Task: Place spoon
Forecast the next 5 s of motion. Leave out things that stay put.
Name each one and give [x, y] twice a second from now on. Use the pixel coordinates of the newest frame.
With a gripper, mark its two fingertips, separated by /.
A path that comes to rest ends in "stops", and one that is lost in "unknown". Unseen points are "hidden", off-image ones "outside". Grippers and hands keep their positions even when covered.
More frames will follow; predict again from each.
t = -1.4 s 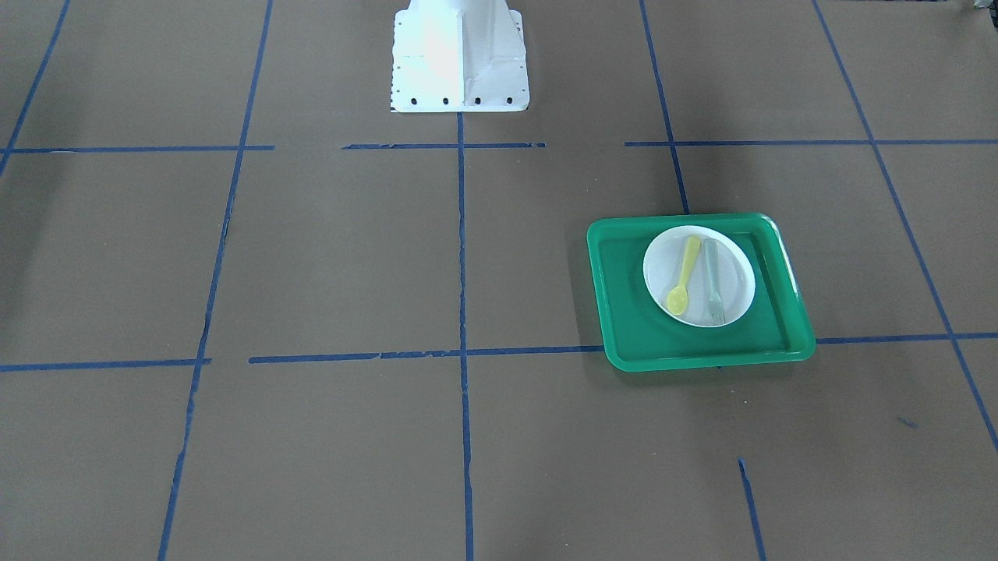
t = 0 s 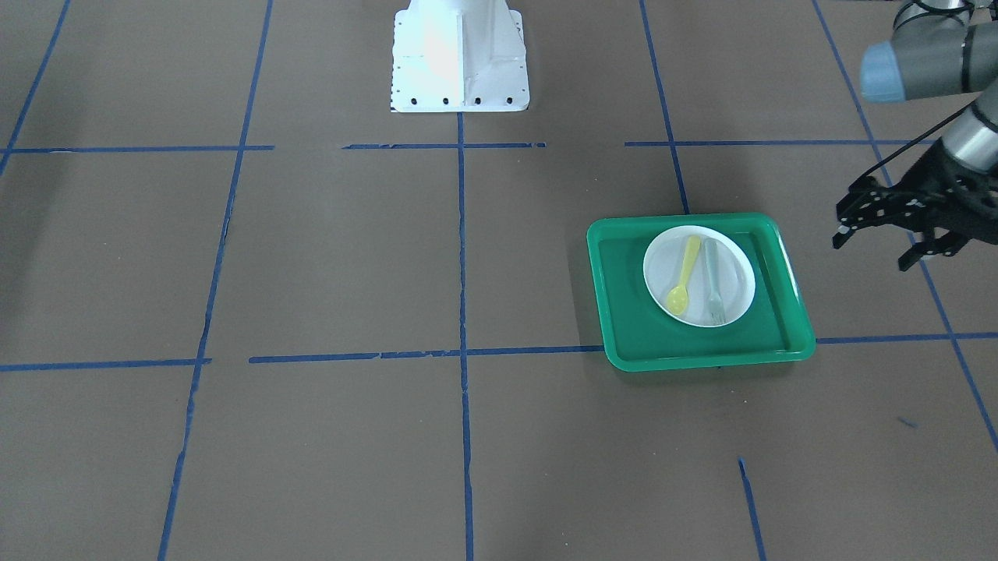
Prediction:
robot's left gripper: [905, 264]/[844, 244] [767, 293]/[713, 276] [721, 291]/[689, 281] [707, 288]/[684, 280] [704, 287]/[681, 279] [698, 284]/[676, 277] [694, 283]/[677, 277] [694, 284]/[678, 278] [689, 281]/[681, 278] [698, 285]/[689, 284] [679, 295]/[670, 296]

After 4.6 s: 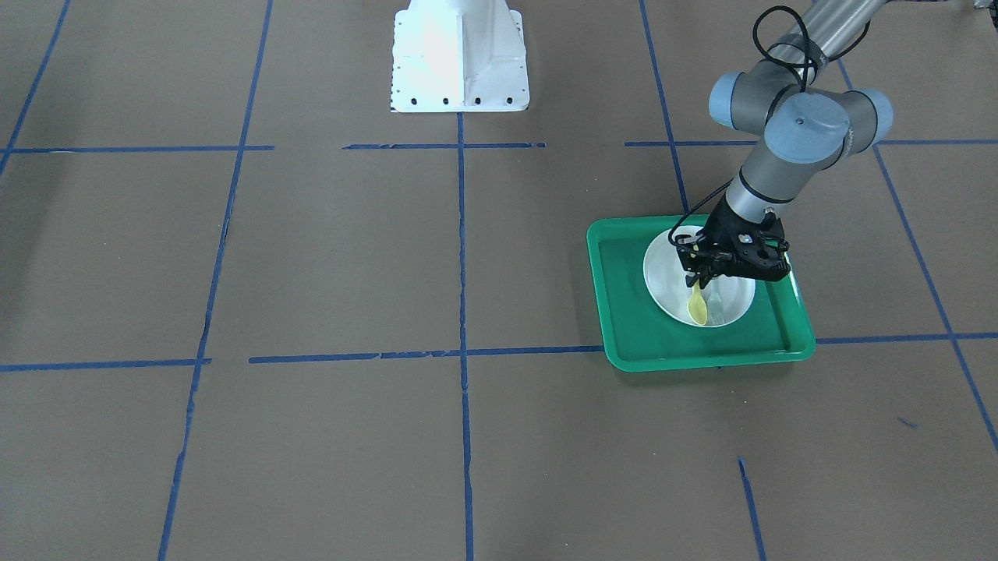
yellow plastic spoon: [694, 287] [670, 291] [646, 296] [635, 294] stops
robot's left gripper: [698, 287]/[690, 285] [674, 296]/[665, 296] [645, 298]/[637, 299] [636, 295]/[626, 295] [657, 291]/[613, 294] [721, 288]/[661, 286] [934, 271]/[861, 264] outside outside stops

